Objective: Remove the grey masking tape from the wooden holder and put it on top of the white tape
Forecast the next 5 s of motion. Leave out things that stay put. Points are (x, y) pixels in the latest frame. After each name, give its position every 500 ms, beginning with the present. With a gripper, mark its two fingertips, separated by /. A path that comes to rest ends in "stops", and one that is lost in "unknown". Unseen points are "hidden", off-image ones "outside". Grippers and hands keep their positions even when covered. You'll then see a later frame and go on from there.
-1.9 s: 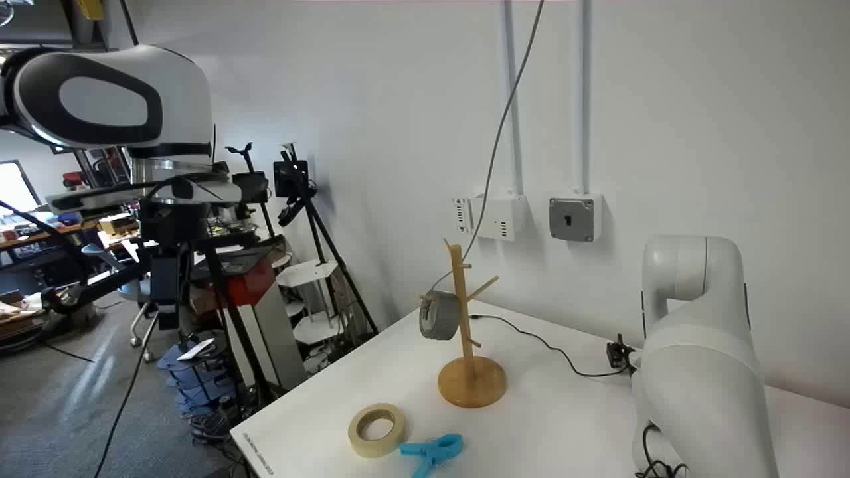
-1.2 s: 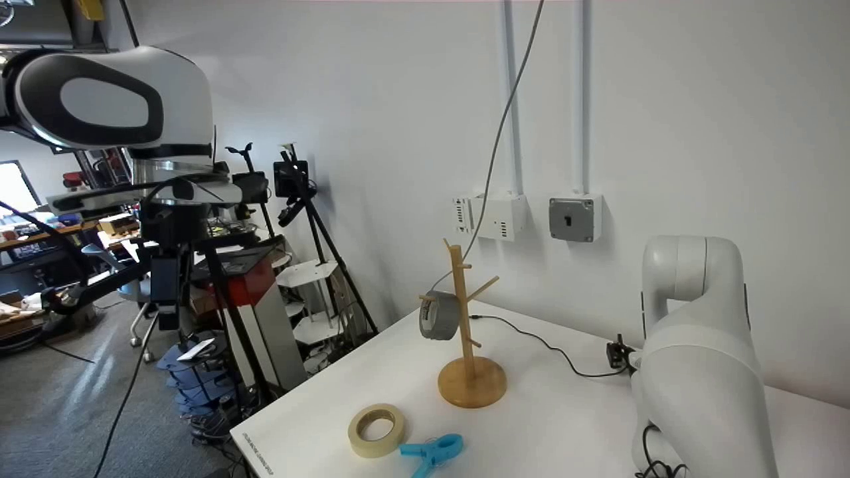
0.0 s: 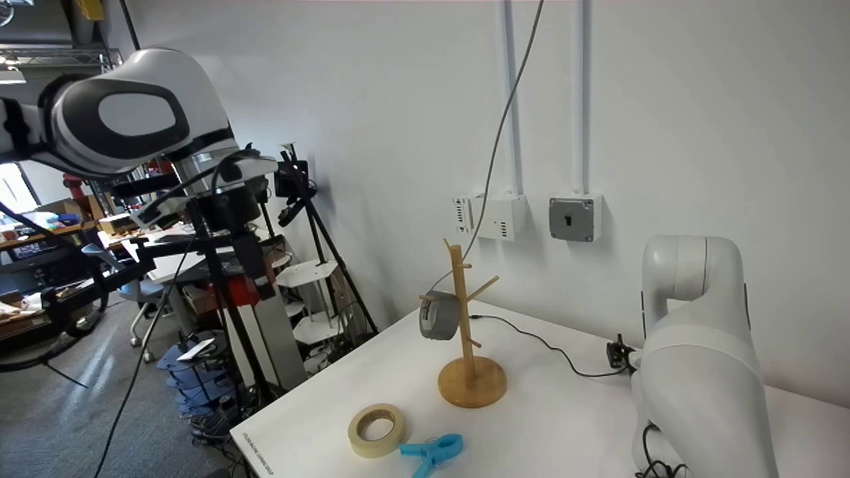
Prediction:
gripper: (269, 297)/(264, 283) (283, 290)/(277, 278) (300, 295)/(292, 283) (352, 307)/(341, 295) (382, 317)/(369, 305) (384, 318)/(369, 308) (384, 320)/(369, 310) (407, 324)/(388, 315) (422, 326)/(402, 318) (432, 323)/(412, 315) (445, 329)/(424, 321)

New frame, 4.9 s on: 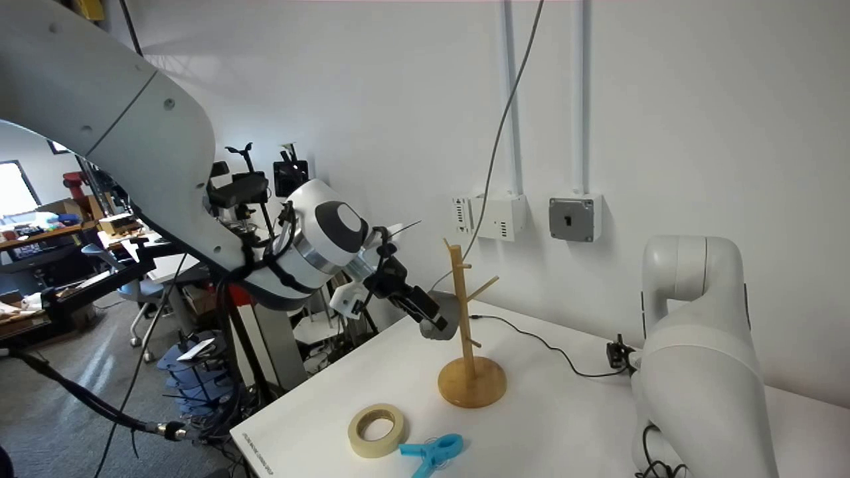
grey tape roll: (440, 315) (440, 315) (440, 315) (440, 315) (442, 316) (439, 314) (436, 310) (432, 307) (419, 309) (394, 317) (386, 327)
gripper: (443, 327)/(422, 320) (452, 331)/(431, 323) (451, 331)/(430, 322) (453, 327)/(436, 320) (446, 324)/(441, 323) (446, 324)/(442, 322) (442, 322)/(439, 321) (435, 314)/(431, 313) (421, 315)/(418, 313) (393, 325)/(390, 324) (384, 338)/(381, 336)

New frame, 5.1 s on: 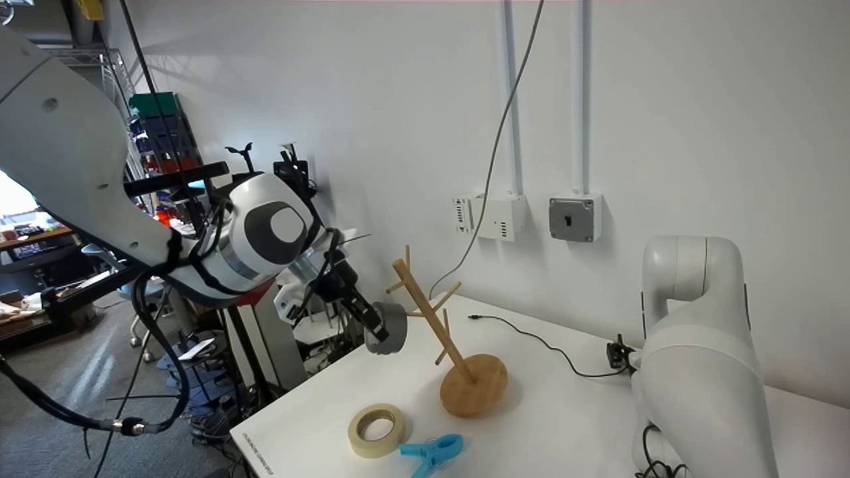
grey tape roll: (385, 328) (392, 323) (400, 313) (391, 322) (365, 356) (369, 369) (372, 385) (376, 400) (377, 408) (374, 414) (367, 419)
wooden peg holder: (450, 345) (458, 343) (470, 345) stops
gripper: (385, 338)/(382, 336) (392, 333)/(389, 331) (398, 324)/(395, 321) (391, 332)/(389, 329) (362, 363)/(360, 361) (366, 378)/(363, 375) (375, 394)/(371, 390) (378, 411)/(375, 407) (381, 416)/(377, 413) (379, 420)/(376, 416) (369, 425)/(366, 421)

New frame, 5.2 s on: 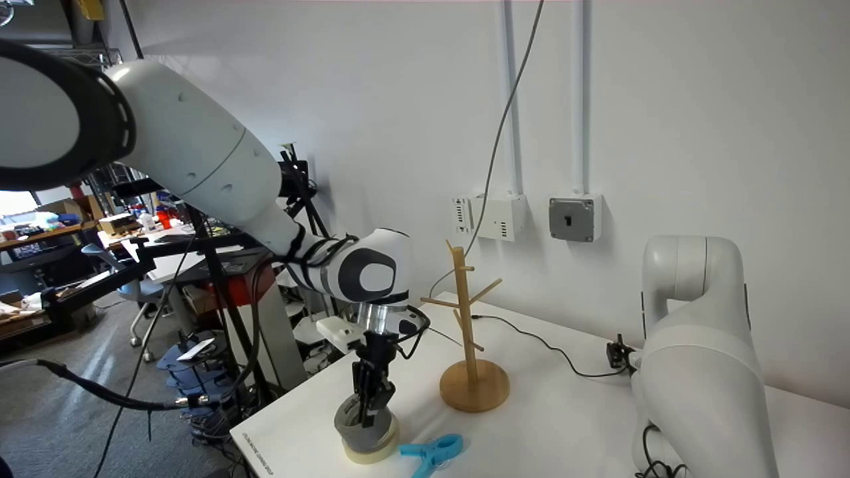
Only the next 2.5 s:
gripper: (366, 426)/(363, 422) (370, 427)/(356, 411) (370, 400)/(351, 381) (355, 371)/(337, 355) (345, 344)/(329, 328) (331, 334)/(319, 317)

